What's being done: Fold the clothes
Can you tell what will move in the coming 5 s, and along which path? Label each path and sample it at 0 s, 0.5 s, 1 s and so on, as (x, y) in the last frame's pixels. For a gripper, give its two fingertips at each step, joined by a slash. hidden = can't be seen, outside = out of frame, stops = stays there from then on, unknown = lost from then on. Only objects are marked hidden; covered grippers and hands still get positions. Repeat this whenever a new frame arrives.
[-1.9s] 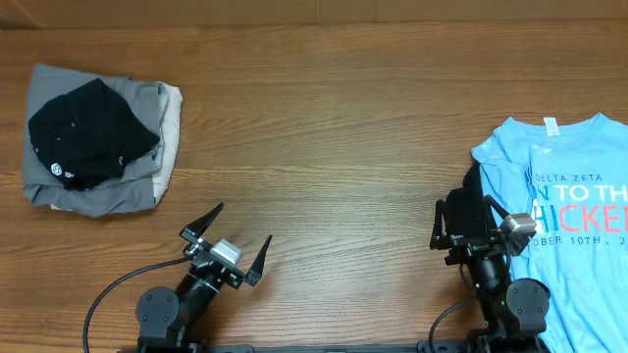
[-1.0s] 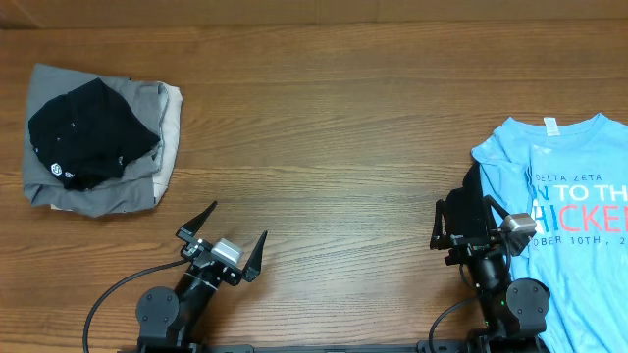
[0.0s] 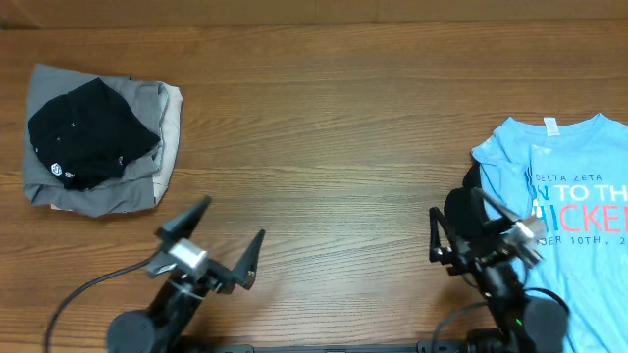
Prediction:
light blue printed T-shirt: (571, 224) (571, 224) (571, 224) (571, 224) (571, 224) (571, 224) (571, 223) (570, 222) (565, 220) (509, 220) (464, 232)
black T-shirt with white tag: (549, 226) (549, 226) (549, 226) (549, 226) (549, 226) (549, 226) (549, 226) (549, 225) (549, 225) (557, 216) (550, 211)
robot's left gripper: (207, 199)/(258, 229) (198, 148)/(252, 166) (216, 140)/(264, 154) (218, 134)/(266, 149) (215, 130)/(264, 146) (215, 130)/(264, 145) (215, 129)/(264, 144) (215, 129)/(264, 144) (215, 129)/(264, 144) (207, 128)/(258, 141) (190, 123)/(244, 135)
robot's right gripper: (431, 209)/(473, 188) (430, 168)/(471, 166) (451, 131)/(492, 152) (479, 140)/(507, 162) (466, 149)/(493, 168) (473, 153)/(489, 166) (478, 162)/(488, 170) (489, 152)/(489, 152) (473, 112)/(473, 112) (352, 128)/(352, 128) (271, 199)/(287, 192)

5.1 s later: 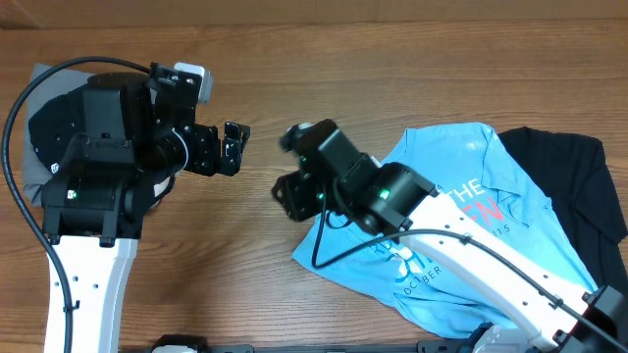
light blue printed T-shirt: (456, 235) (456, 235) (456, 235) (456, 235) (455, 236) (448, 238) (440, 238) (429, 235) (421, 232) stops
black T-shirt with white tag: (548, 211) (548, 211) (548, 211) (548, 211) (548, 211) (546, 211) (540, 214) (537, 218) stops
robot's left gripper: (189, 124)/(244, 134) (241, 139)/(280, 148) (308, 181)/(334, 187) (318, 188)/(341, 195) (328, 201)/(328, 201) (286, 191)/(286, 191) (277, 186)/(277, 186) (267, 191)/(267, 191) (243, 176)/(243, 176) (231, 155)/(241, 153) (285, 153)/(296, 154)
robot's right gripper: (279, 193)/(296, 185) (411, 131)/(428, 137) (465, 135)/(485, 148) (464, 136)/(486, 150) (466, 136)/(489, 150) (501, 136)/(508, 140) (522, 158)/(525, 161) (590, 173)/(590, 173) outside (623, 148)/(625, 154) (536, 208)/(536, 209)

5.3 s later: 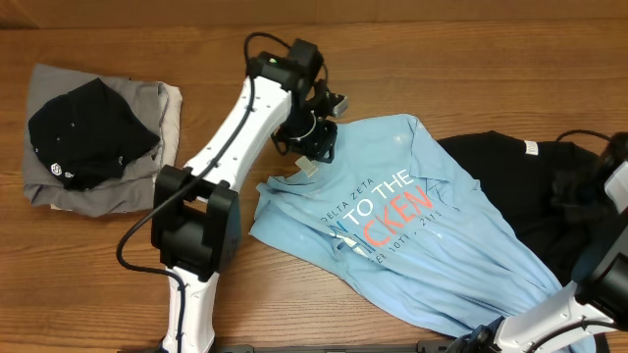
light blue printed T-shirt: (417, 229) (417, 229) (417, 228) (417, 228) (402, 223) (390, 221) (385, 221) (386, 221) (396, 220) (439, 214) (476, 206)
black T-shirt with white tag: (535, 216) (534, 214) (534, 213) (534, 213) (525, 210) (513, 203) (510, 196) (510, 194) (519, 195) (558, 194) (586, 182)
robot's left gripper: (316, 154)/(329, 159) (314, 150)/(340, 158) (316, 132)/(345, 140) (337, 128)/(341, 130) (311, 100)/(311, 100) (274, 98)/(274, 98) (257, 100)/(257, 100) (256, 99)/(257, 99) (256, 98)/(258, 98) (257, 100)/(259, 99) (254, 106)/(265, 105)
robot's right gripper: (552, 201)/(552, 201) (573, 177)/(573, 177) (561, 169)/(566, 182) (544, 184)/(548, 194) (533, 205)/(537, 214) (544, 213)/(545, 219) outside (605, 205)/(612, 243) (571, 231)/(571, 236) outside outside

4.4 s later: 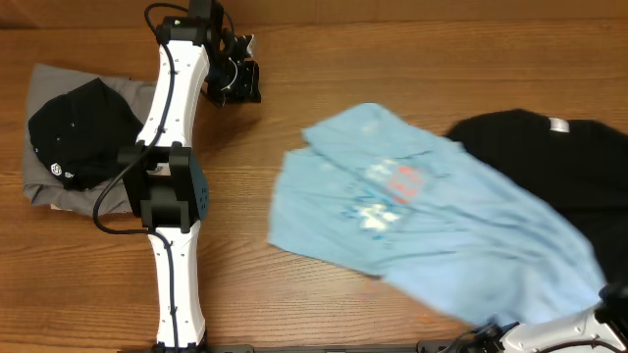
light blue printed T-shirt: (432, 216) (469, 208) (484, 205) (485, 204) (487, 203) (490, 202) (442, 199) (412, 205) (403, 207) (400, 209) (370, 209)
black T-shirt with white tag: (552, 196) (580, 184) (592, 179) (592, 179) (591, 179) (591, 179) (567, 179) (546, 181) (546, 185) (548, 191) (578, 206)
robot's left gripper: (257, 99)/(259, 99) (253, 103)/(263, 102) (293, 143)/(307, 143) (329, 217)/(342, 222) (340, 235)/(351, 238) (345, 209)/(345, 209) (249, 156)/(250, 156) (220, 209)/(221, 209) (200, 202)/(200, 202) (201, 200)/(201, 200) (171, 204)/(171, 204)
robot's right gripper: outside outside outside (563, 121)/(574, 156) (565, 119)/(576, 155) (564, 120)/(576, 155) (564, 120)/(575, 156) (570, 165)/(586, 191) (595, 222)/(609, 269) (603, 238)/(603, 239) outside

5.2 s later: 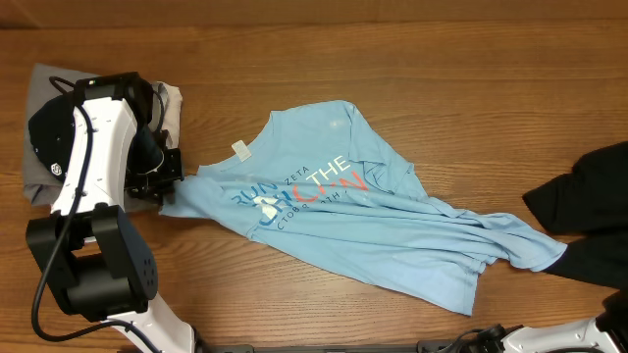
light blue printed T-shirt: (353, 208) (352, 209) (352, 209) (352, 209) (353, 196) (350, 191) (345, 188) (341, 186) (370, 160) (377, 156) (377, 156)
robot's left gripper: (165, 205)/(175, 202) (181, 194)/(196, 190) (285, 129)/(288, 130) (307, 143)/(307, 143) (271, 112)/(271, 112) (199, 91)/(200, 91) (192, 61)/(200, 60) (201, 44)/(212, 43) (209, 50)/(221, 49) (211, 55)/(230, 54) (133, 36)/(198, 38)
robot's right gripper: outside outside (496, 108)/(524, 134) (492, 128)/(521, 155) (480, 131)/(514, 157) (462, 152)/(497, 173) (499, 140)/(528, 161) (487, 156)/(488, 157) (533, 64)/(534, 65) (524, 103)/(550, 136) (548, 139)/(577, 184)

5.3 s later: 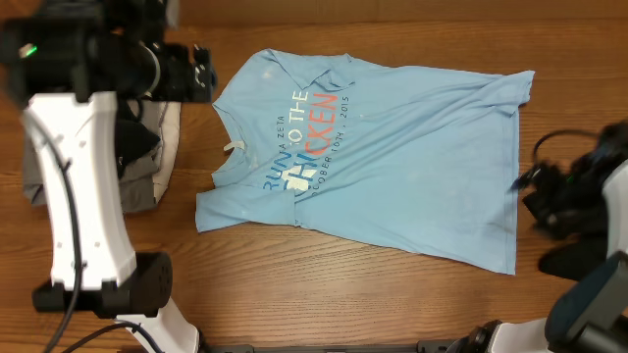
robot's left gripper: (160, 93)/(216, 91) (184, 156)/(231, 152) (183, 158)/(233, 154) (196, 182)/(242, 177) (203, 188)/(248, 182) (203, 193)/(248, 186) (214, 211)/(251, 205) (219, 209)/(242, 206) (211, 216)/(243, 213) (236, 216)/(240, 215) (234, 206)/(235, 206)
robot's right gripper: (505, 194)/(530, 226) (477, 257)/(486, 271) (508, 268)/(508, 268) (491, 240)/(512, 270) (476, 250)/(476, 251) (516, 258)/(516, 258) (520, 257)/(520, 257) (520, 254)/(520, 254) (519, 254)/(519, 254) (519, 253)/(519, 253) (514, 247)/(524, 262)

